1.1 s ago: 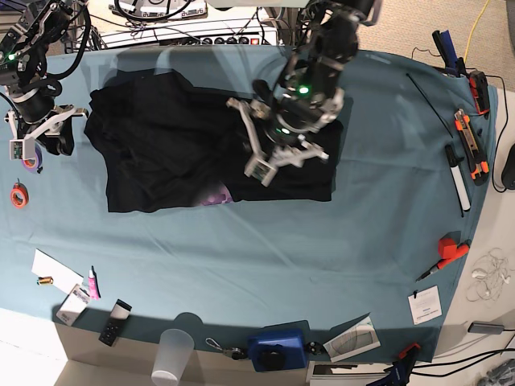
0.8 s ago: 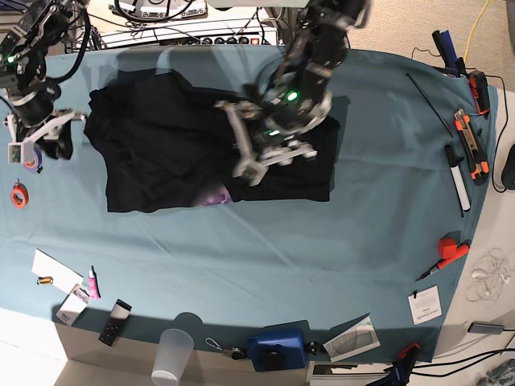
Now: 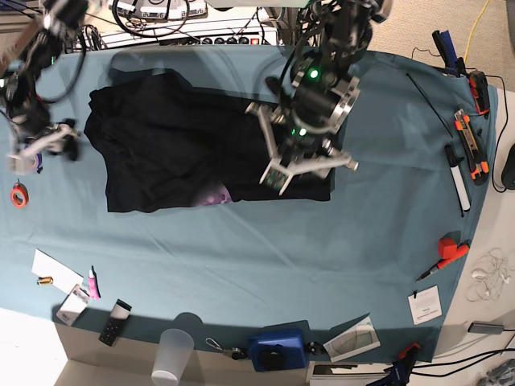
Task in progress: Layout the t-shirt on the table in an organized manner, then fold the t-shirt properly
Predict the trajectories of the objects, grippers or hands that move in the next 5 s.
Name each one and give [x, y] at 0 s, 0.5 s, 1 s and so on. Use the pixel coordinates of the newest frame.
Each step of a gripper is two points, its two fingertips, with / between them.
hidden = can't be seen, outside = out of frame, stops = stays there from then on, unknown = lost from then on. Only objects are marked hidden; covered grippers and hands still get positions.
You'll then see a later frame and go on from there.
black t-shirt: [203, 147] [203, 147] [206, 147] [212, 147] [207, 150] [169, 166] [139, 181] [157, 187] [161, 188] [166, 184] [167, 181]
robot's left gripper: [299, 178]/[276, 166] [299, 179]/[276, 166] [299, 179]/[276, 167] [295, 177]/[271, 165] [292, 176]/[268, 163] [322, 181]/[302, 173] [375, 180]/[359, 179] [373, 179]/[358, 178] [370, 182]/[354, 181] [330, 186]/[314, 182] [214, 175]/[209, 170]
robot's right gripper: [85, 151]/[68, 147] [126, 152]/[111, 151] [136, 143]/[121, 141] [153, 141]/[141, 140] [143, 150]/[140, 150] [57, 168]/[54, 168] [102, 191]/[98, 192] [156, 187]/[153, 189] [197, 204]/[185, 213] [157, 224]/[146, 229] [135, 185]/[134, 185]

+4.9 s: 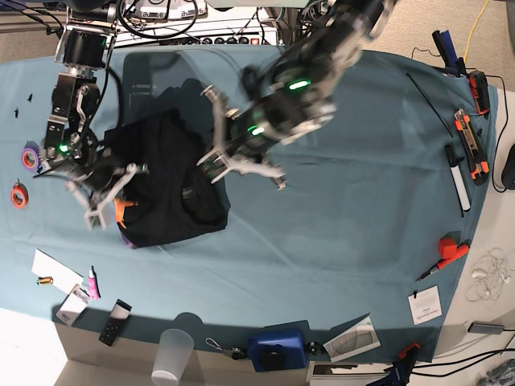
robot's left gripper: [212, 171]/[207, 166] [192, 187]/[188, 182] [190, 164]/[186, 159] [213, 205]/[211, 203] [335, 219]/[334, 219] [407, 163]/[407, 163] [431, 71]/[431, 71] outside outside outside outside
robot's right gripper: [134, 190]/[133, 190] [139, 181]/[138, 181] [142, 183]/[141, 183] [140, 203]/[140, 203] [104, 205]/[103, 205] [84, 152]/[83, 152] [101, 52]/[100, 52] outside outside outside [159, 14]/[159, 14]

